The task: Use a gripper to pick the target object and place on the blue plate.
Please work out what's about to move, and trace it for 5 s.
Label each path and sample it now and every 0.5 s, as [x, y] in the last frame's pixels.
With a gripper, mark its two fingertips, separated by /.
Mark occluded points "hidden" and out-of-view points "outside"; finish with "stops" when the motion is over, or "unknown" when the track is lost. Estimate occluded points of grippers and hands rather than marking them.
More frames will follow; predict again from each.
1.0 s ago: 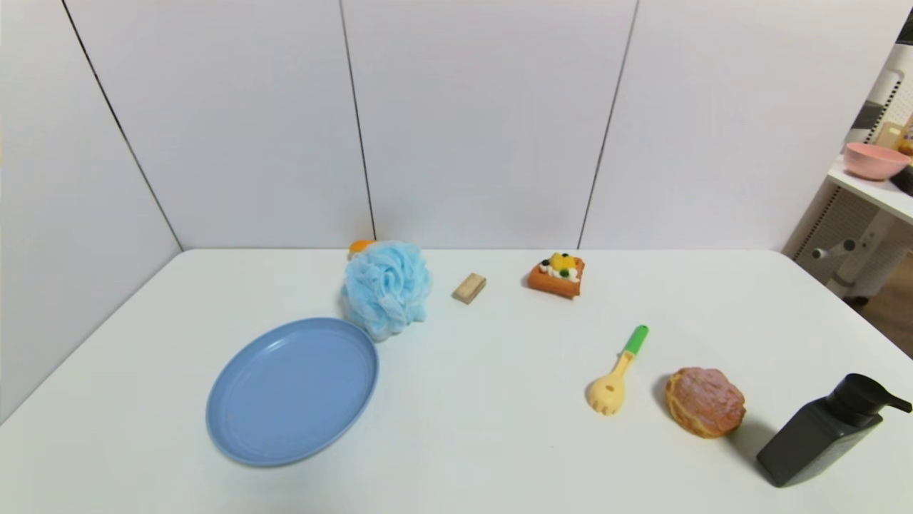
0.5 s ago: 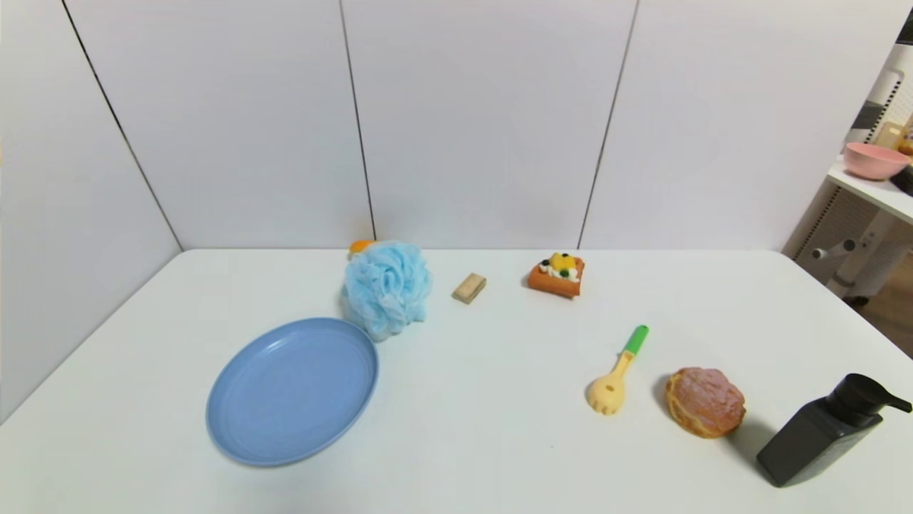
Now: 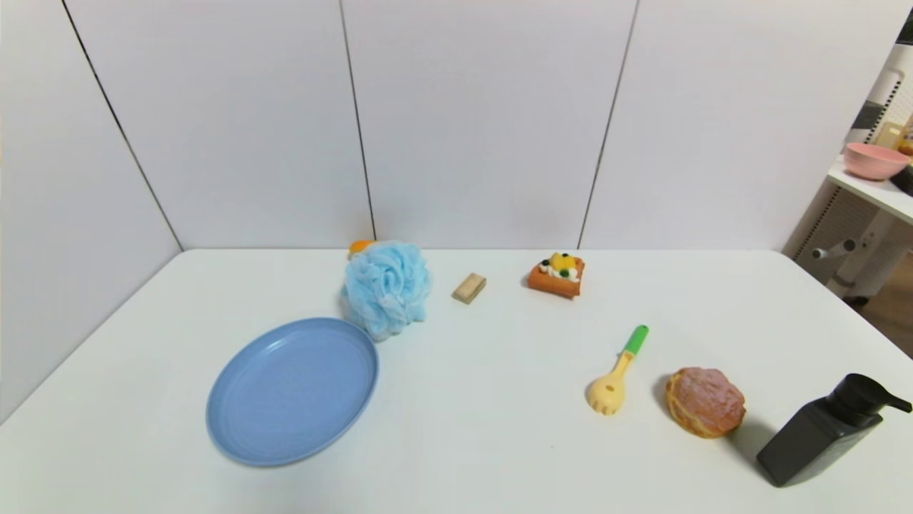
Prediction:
light blue bath pouf: [387, 288] [387, 288] [387, 288] [387, 288] [387, 291] [369, 282] [333, 261] [296, 239] [252, 302] [268, 352] [286, 352]
robot's left gripper: outside outside outside/[34, 266] [221, 76]/[295, 95] [369, 218]/[416, 239] [387, 274]/[429, 296] [394, 287]/[416, 299] [342, 213]/[366, 223] [257, 282]/[283, 295] [285, 323]/[309, 335] [285, 318]/[325, 339]

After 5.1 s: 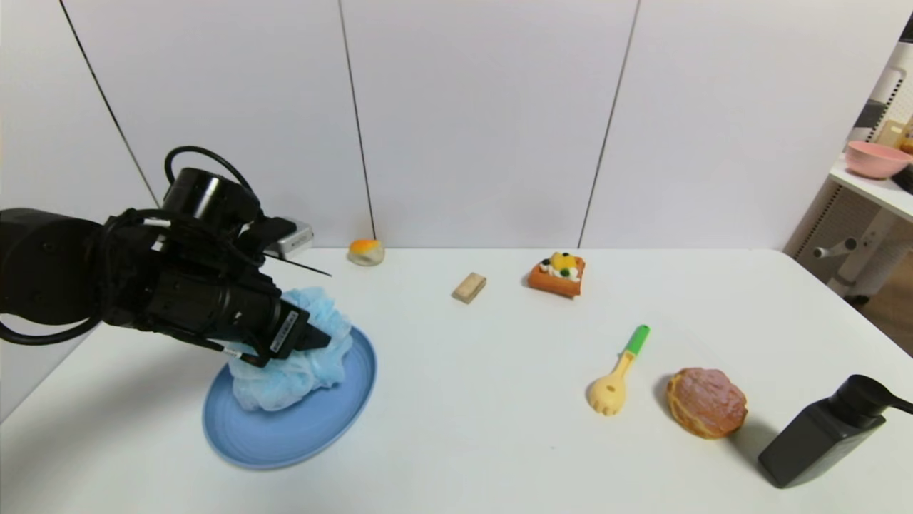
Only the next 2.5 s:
robot's left gripper: [284, 304]/[328, 326] [214, 198]/[279, 219] [6, 208]/[109, 233] [2, 473]/[107, 511] outside outside

